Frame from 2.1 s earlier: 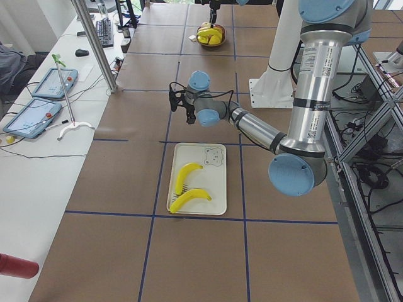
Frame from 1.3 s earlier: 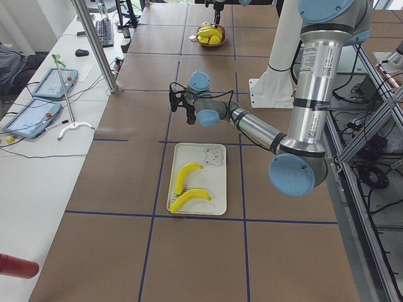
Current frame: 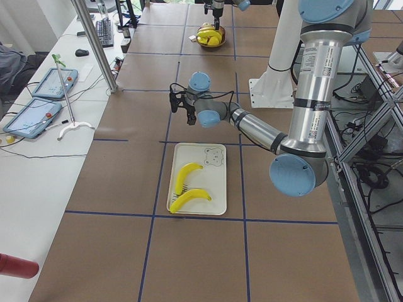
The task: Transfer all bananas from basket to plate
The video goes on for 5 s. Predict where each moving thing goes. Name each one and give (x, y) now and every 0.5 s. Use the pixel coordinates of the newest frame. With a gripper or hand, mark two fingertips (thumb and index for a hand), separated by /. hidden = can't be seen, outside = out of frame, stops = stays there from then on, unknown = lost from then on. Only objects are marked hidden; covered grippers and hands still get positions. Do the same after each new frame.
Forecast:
darker yellow banana: (208, 31) (208, 27) (207, 24) (202, 25) (195, 26) (188, 28) hidden hidden hidden (199, 59) (199, 59)
robot's left gripper: (188, 123)/(186, 107) (188, 123)/(186, 107) (188, 123)/(185, 107) (189, 122)/(187, 106) (189, 116)/(187, 100) (189, 101)/(188, 85) (191, 86)/(189, 70) (194, 74)/(191, 58) (195, 68)/(192, 51) stops
robot's right gripper: (216, 35)/(215, 30) (215, 35)/(215, 32) (215, 32)/(215, 29) (213, 20)/(213, 18) (205, 18)/(205, 17) (196, 29)/(196, 28) (197, 44)/(197, 44) (202, 56)/(202, 56) (205, 62)/(204, 62) (207, 64)/(206, 64) (208, 64)/(207, 64)

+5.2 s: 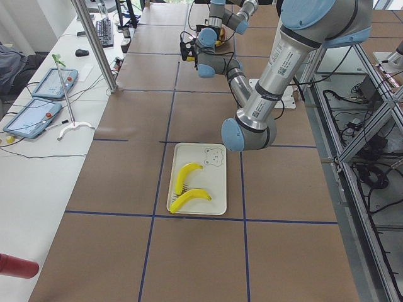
darker yellow banana: (199, 59) (199, 59) (199, 59) (197, 62) (194, 68) (191, 73) (193, 85) (195, 96) (196, 120) (195, 141) (188, 155)
human hand on the right: outside outside outside outside outside outside outside (65, 18)/(68, 13) (49, 16)/(57, 15) (37, 16)/(46, 18) (31, 22)/(36, 23)
robot's left gripper: (196, 67)/(193, 52) (195, 65)/(194, 54) (195, 64)/(194, 56) (195, 63)/(194, 57) (194, 64)/(193, 58) (186, 77)/(183, 72) (184, 92)/(181, 88) (187, 106)/(183, 103) (189, 132)/(185, 129) (187, 147)/(183, 143) (178, 161)/(174, 157)
robot's right gripper: (208, 64)/(207, 64) (209, 65)/(208, 65) (208, 65)/(207, 65) (208, 64)/(206, 64) (210, 59)/(207, 60) (206, 54)/(205, 54) (197, 41)/(197, 40) (197, 33)/(197, 28) (199, 27)/(198, 21) stops

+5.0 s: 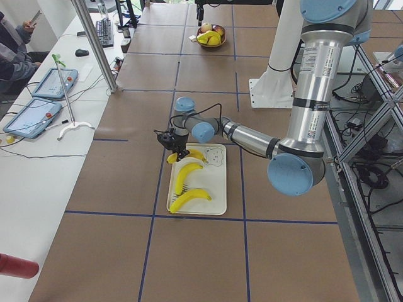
human hand on the right: (30, 23)/(36, 23) (30, 25)/(35, 26) (30, 26)/(35, 28) (29, 26)/(35, 28) (29, 26)/(35, 28) (29, 26)/(35, 27) (29, 26)/(35, 26) (29, 25)/(36, 26) (30, 25)/(36, 26) (54, 21)/(59, 19) (76, 19)/(80, 14)
human hand on the left: (38, 63)/(41, 65) (33, 43)/(38, 46) (30, 29)/(37, 33) (31, 29)/(36, 33) (30, 29)/(36, 33) (30, 28)/(36, 32) (30, 28)/(35, 32) (30, 28)/(36, 32) (30, 28)/(36, 31) (32, 35)/(36, 39) (33, 41)/(37, 45)
robot's left gripper: (178, 162)/(174, 158) (176, 168)/(172, 164) (181, 162)/(171, 150) (187, 134)/(179, 120) (191, 121)/(184, 106) stops
robot's right gripper: (199, 26)/(198, 20) (199, 26)/(198, 20) (199, 27)/(198, 20) (203, 26)/(201, 20) (211, 24)/(208, 18) (215, 27)/(211, 23) (216, 31)/(211, 28) (213, 33)/(209, 31) (213, 35)/(209, 32) (214, 36)/(211, 34) (216, 36)/(212, 35)

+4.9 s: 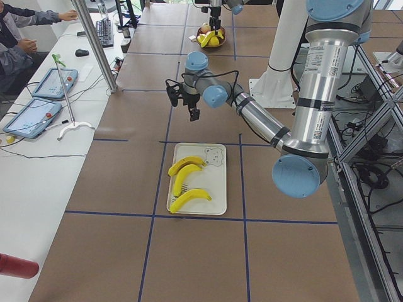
bright yellow banana: (209, 37) (209, 38) (208, 34) (207, 30) (197, 27) (191, 33) (192, 45) (192, 57) (193, 62) (194, 64) (195, 67)
robot's left gripper: (192, 121)/(185, 106) (191, 121)/(185, 106) (191, 121)/(185, 107) (192, 121)/(185, 106) (192, 111)/(187, 96) (192, 95)/(188, 80) (192, 84)/(185, 69) (187, 76)/(178, 63) (184, 75)/(174, 62) (186, 75)/(177, 63) (190, 74)/(180, 62)
robot's right gripper: (216, 36)/(212, 34) (215, 37)/(213, 35) (216, 35)/(214, 35) (213, 28)/(211, 27) (202, 26)/(200, 26) (192, 33)/(191, 34) (190, 47)/(189, 47) (196, 58)/(195, 58) (200, 64)/(200, 63) stops

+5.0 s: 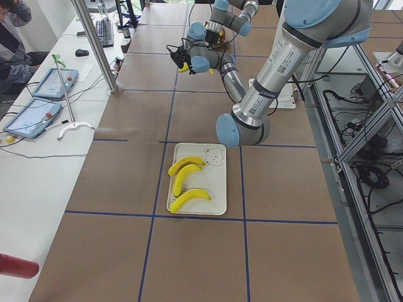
bright yellow banana: (195, 67) (195, 67) (195, 67) (195, 67) (195, 67) (193, 76) (190, 92) (188, 109) (190, 129) (192, 145) (193, 151)
robot's left gripper: (190, 74)/(180, 62) (189, 73)/(182, 63) (189, 72)/(183, 64) (188, 71)/(184, 66) (187, 71)/(184, 66) (185, 75)/(182, 71) (177, 96)/(174, 91) (180, 118)/(178, 113) (187, 141)/(184, 137) (182, 152)/(179, 148) (184, 160)/(176, 149)
robot's right gripper: (202, 67)/(201, 66) (202, 67)/(201, 66) (202, 67)/(201, 66) (202, 67)/(201, 66) (203, 65)/(201, 63) (202, 62)/(201, 60) (200, 55)/(199, 52) (196, 50)/(195, 45) (196, 47)/(195, 41) stops

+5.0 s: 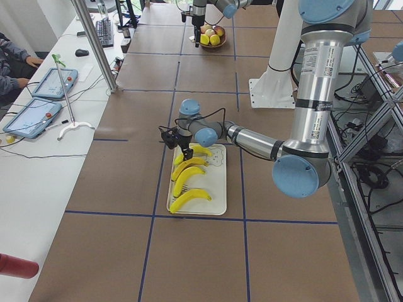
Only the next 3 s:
human hand on the right: (37, 67)/(44, 61) outside outside outside outside outside (51, 29)/(54, 28)
human hand on the left: (26, 79)/(30, 82) (23, 72)/(25, 75) (19, 65)/(21, 69) (16, 57)/(17, 63) (27, 55)/(25, 61) (38, 53)/(35, 59) (45, 52)/(40, 58)
robot's left gripper: (184, 160)/(176, 149) (176, 153)/(169, 138) (173, 171)/(174, 154) (171, 201)/(179, 182) (182, 215)/(189, 193) (187, 215)/(193, 192) (188, 215)/(194, 192)
robot's right gripper: (196, 47)/(195, 41) (195, 44)/(193, 37) (195, 30)/(192, 24) (199, 12)/(194, 7) (205, 5)/(200, 0) (210, 2)/outside (210, 2)/outside

